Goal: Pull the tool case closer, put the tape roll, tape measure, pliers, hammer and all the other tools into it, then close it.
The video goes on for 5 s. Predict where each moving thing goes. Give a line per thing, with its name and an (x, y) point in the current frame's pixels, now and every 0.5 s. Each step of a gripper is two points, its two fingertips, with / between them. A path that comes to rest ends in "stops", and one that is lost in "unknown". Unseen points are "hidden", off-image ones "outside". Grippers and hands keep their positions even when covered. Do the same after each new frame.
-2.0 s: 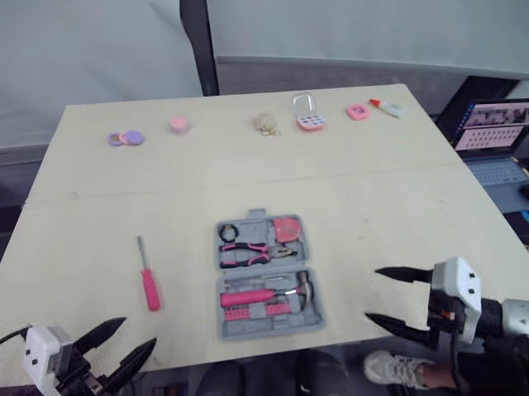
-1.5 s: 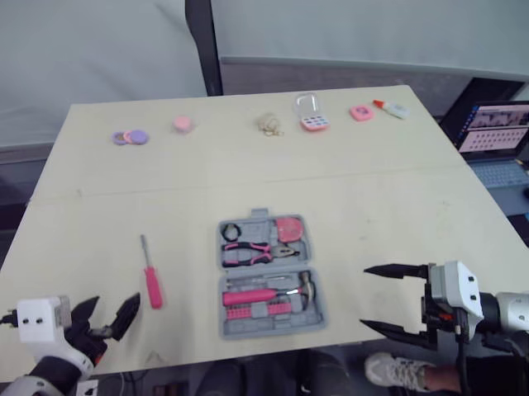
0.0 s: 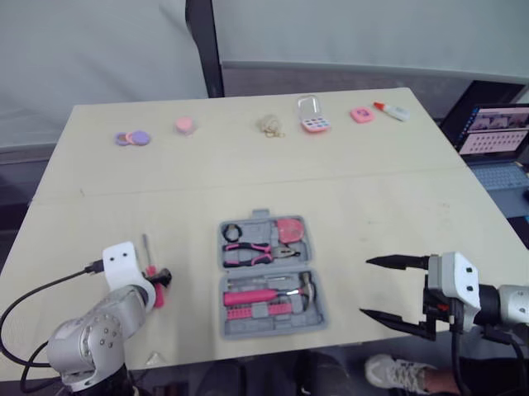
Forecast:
pink-handled screwdriver: (153, 274) (153, 273) (153, 273) (151, 272) (135, 246) (193, 243) (215, 271) (235, 302) (246, 304) (256, 308) (262, 313)
left gripper: (136, 282)/(167, 278) (141, 282)/(164, 278) (145, 281)/(161, 279) (147, 280)/(158, 279) (130, 249)/(140, 249) (194, 238)/(200, 248) (211, 267)/(215, 277) (225, 299)/(226, 309) (241, 301)/(243, 311) (255, 304)/(257, 314) (262, 308)/(263, 318)
right gripper: (365, 262)/(360, 309) (366, 259)/(359, 307) (367, 257)/(358, 306) (368, 255)/(357, 302) (365, 251)/(355, 299) (362, 252)/(352, 298) (362, 265)/(354, 314) (362, 280)/(356, 331) (360, 284)/(356, 336) (359, 288)/(355, 341) (358, 289)/(353, 342)

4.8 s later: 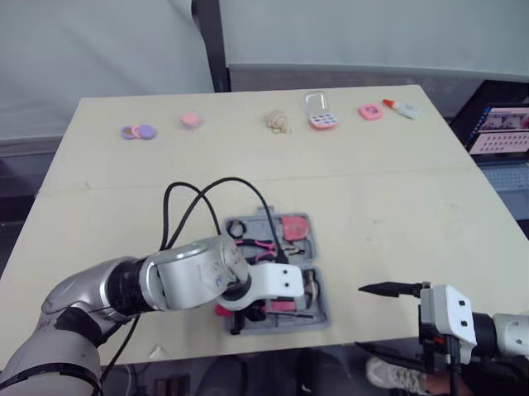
pink-handled screwdriver: (261, 313) (264, 313) (271, 314) (273, 316) (271, 320) stops
left gripper: (260, 308)/(262, 318) (264, 309)/(265, 318) (269, 310)/(273, 319) (271, 306)/(276, 321) (271, 289)/(277, 306) (260, 283)/(263, 297) (258, 288)/(259, 298) (262, 306)/(262, 309) (261, 314)/(261, 318) (266, 317)/(266, 320) (270, 318)/(270, 321)
right gripper: (358, 290)/(354, 342) (358, 289)/(353, 342) (360, 289)/(355, 342) (362, 288)/(356, 340) (360, 285)/(354, 337) (361, 284)/(354, 335) (367, 281)/(360, 331) (370, 281)/(361, 332) (364, 281)/(356, 334) stops

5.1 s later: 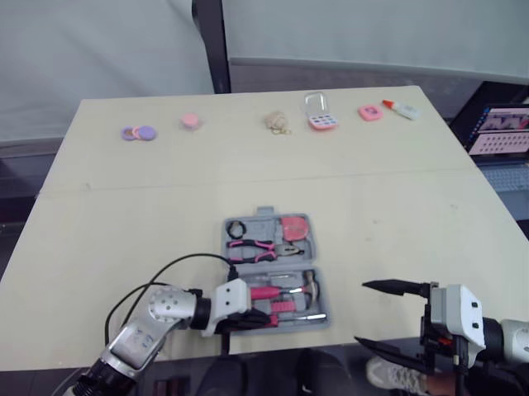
left gripper: (271, 318)/(271, 322) (272, 319)/(272, 323) (273, 322)/(273, 325) (257, 318)/(257, 322) (225, 292)/(225, 295) (207, 282)/(207, 285) (211, 283)/(211, 286) (218, 280)/(218, 283) (224, 274)/(224, 277) (228, 271)/(228, 273) (229, 274)/(229, 276)
right gripper: (362, 285)/(354, 337) (366, 286)/(359, 339) (370, 285)/(361, 338) (374, 283)/(365, 332) (366, 281)/(360, 324) (366, 280)/(362, 300) (358, 273)/(358, 275) (339, 262)/(339, 264) (316, 261)/(316, 264) (308, 262)/(308, 265) (308, 265)/(308, 267)

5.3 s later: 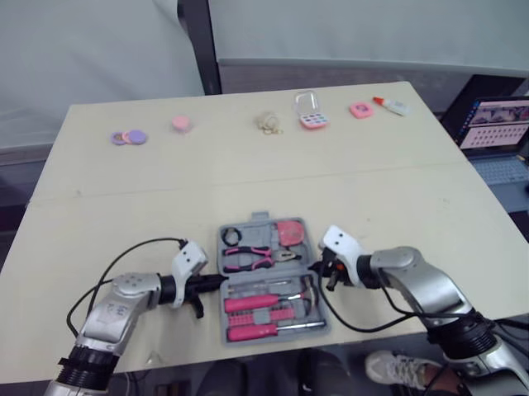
pink-handled screwdriver: (274, 329) (272, 335) (271, 338) (269, 339) (268, 340) (268, 340) (268, 340) (268, 340) (265, 341) stops
gray plastic tool case: (269, 280) (269, 285) (268, 287) (266, 288) (264, 289) (265, 289) (265, 289) (264, 289) (261, 290) (259, 290) (259, 300)
left gripper: (228, 277)/(228, 280) (227, 281)/(227, 284) (227, 283)/(227, 286) (220, 285)/(220, 287) (208, 286)/(208, 288) (210, 292)/(210, 295) (227, 308)/(227, 311) (237, 318)/(237, 322) (237, 320)/(237, 323) (236, 321)/(236, 324) (196, 339)/(196, 342)
right gripper: (308, 267)/(308, 270) (308, 272)/(308, 275) (307, 274)/(308, 277) (305, 276)/(306, 278) (312, 270)/(313, 272) (321, 256)/(322, 258) (311, 242)/(311, 244) (300, 233)/(301, 236) (288, 233)/(292, 237) (283, 236)/(289, 240) (297, 262)/(300, 277)

